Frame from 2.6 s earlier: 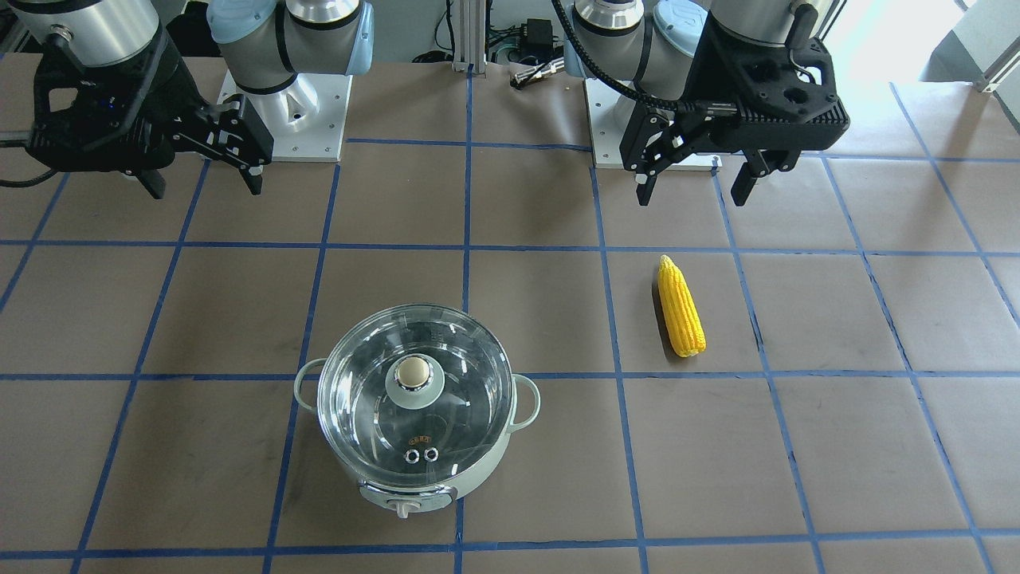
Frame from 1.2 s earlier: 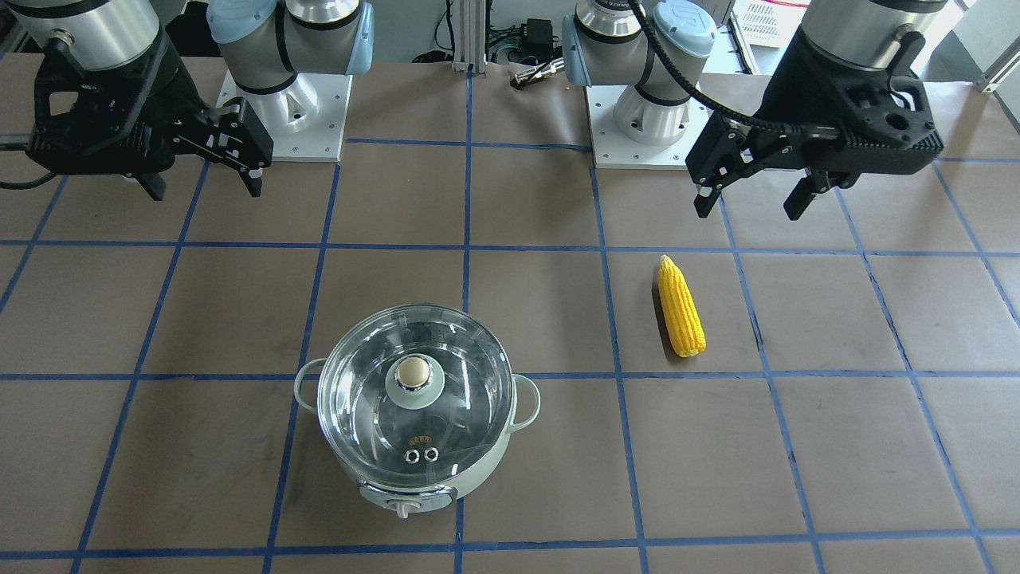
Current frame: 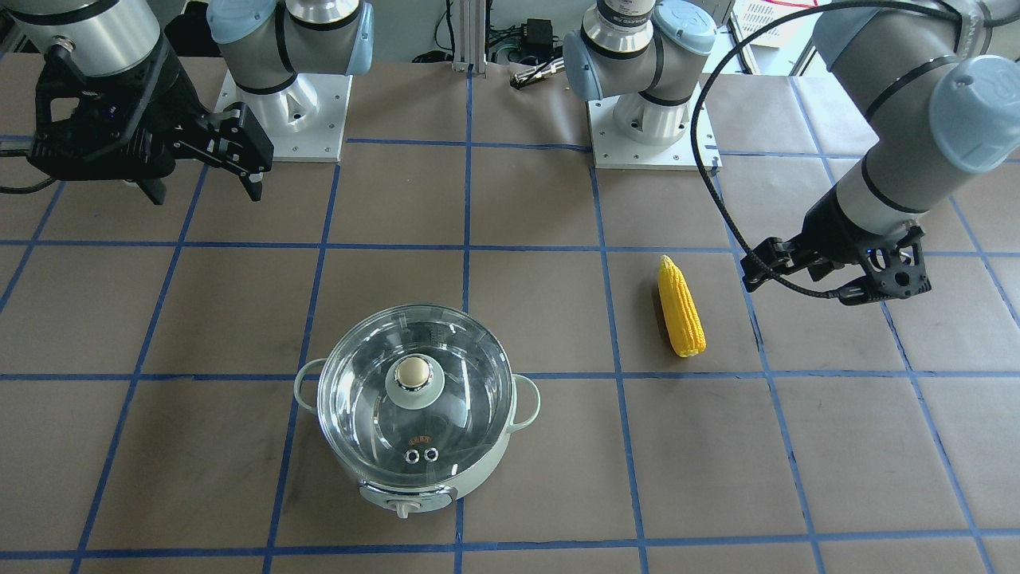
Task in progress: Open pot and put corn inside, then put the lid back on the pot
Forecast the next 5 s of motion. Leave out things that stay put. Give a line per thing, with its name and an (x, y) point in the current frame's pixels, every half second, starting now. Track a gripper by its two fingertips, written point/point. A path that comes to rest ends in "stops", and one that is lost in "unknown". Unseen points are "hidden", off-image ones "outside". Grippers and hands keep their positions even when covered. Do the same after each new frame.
glass pot lid: (414, 391) (414, 391) (414, 391) (414, 391) (414, 391) (414, 391) (413, 389) (392, 356) (371, 324) (336, 287) (289, 247)
yellow corn cob: (681, 308) (681, 308) (681, 308) (680, 308) (679, 308) (681, 309) (682, 291) (678, 284) (674, 277) (632, 279) (561, 287)
robot's left gripper: (809, 275)/(749, 286) (773, 297)/(717, 306) (723, 318)/(670, 322) (709, 327)/(658, 330) (702, 331)/(660, 332) (693, 332)/(673, 332) (694, 314)/(676, 314) (694, 305)/(676, 306) (690, 299)/(673, 300) (664, 292)/(644, 292) (586, 294)/(564, 295)
robot's right gripper: (256, 198)/(165, 199) (257, 223)/(167, 225) (263, 273)/(175, 276) (383, 343)/(301, 341) (441, 374)/(367, 370) (446, 396)/(374, 391) (438, 398)/(383, 394) (428, 398)/(392, 396) (411, 350)/(372, 348) (343, 243)/(300, 244) (292, 223)/(249, 223)

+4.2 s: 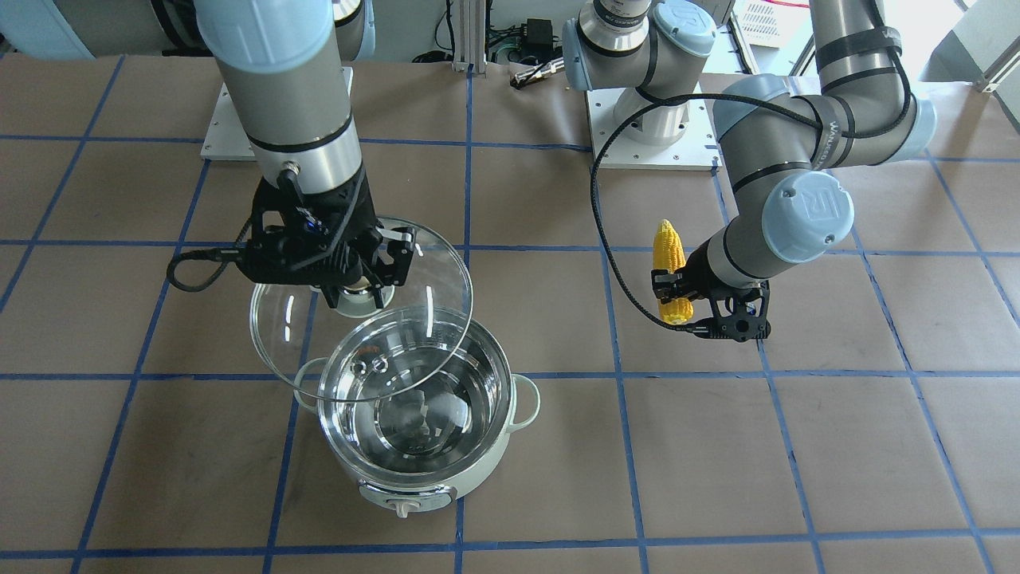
glass pot lid: (362, 309) (315, 269) (269, 230) (266, 230) (265, 230) (266, 230) (267, 230) (268, 230) (273, 243) (289, 285) (319, 319)
yellow corn cob: (673, 274) (601, 282) (530, 291) (479, 328) (450, 357) (441, 377) (433, 397) (417, 407) (403, 408) stops
robot's left gripper: (682, 298)/(664, 298) (643, 287)/(622, 288) (538, 308)/(515, 308) (480, 342)/(456, 342) (454, 387)/(428, 386) (445, 414)/(419, 413) (439, 437)/(413, 435) (451, 443)/(407, 441) (474, 443)/(394, 440) (553, 402)/(466, 402) (709, 290)/(616, 291)
robot's right gripper: (379, 305)/(337, 304) (312, 227)/(269, 228) (287, 223)/(244, 224) (287, 223)/(243, 224) (285, 223)/(241, 223) (287, 221)/(243, 222) (287, 222)/(243, 222) (287, 222)/(243, 222) (287, 223)/(243, 223) (287, 246)/(242, 247) (390, 354)/(348, 354)

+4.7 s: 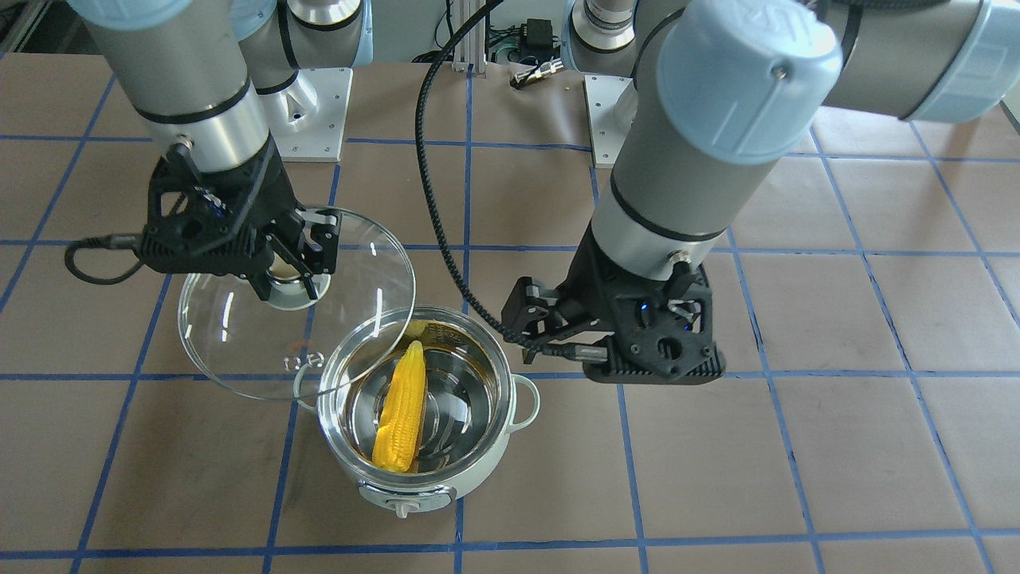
glass pot lid: (296, 303) (337, 331) (377, 360) (416, 387) stops
robot's left gripper: (620, 359)/(531, 359) (731, 258)/(641, 256) (719, 232)/(635, 230) (706, 250)/(626, 248) stops
robot's right gripper: (314, 295)/(270, 295) (424, 375)/(384, 375) (435, 396)/(397, 395) (433, 393)/(397, 391) (432, 393)/(396, 390) (433, 395)/(396, 393) (433, 396)/(397, 394) (431, 397)/(396, 395) (431, 396)/(389, 394) (448, 389)/(375, 384) (436, 339)/(359, 333)

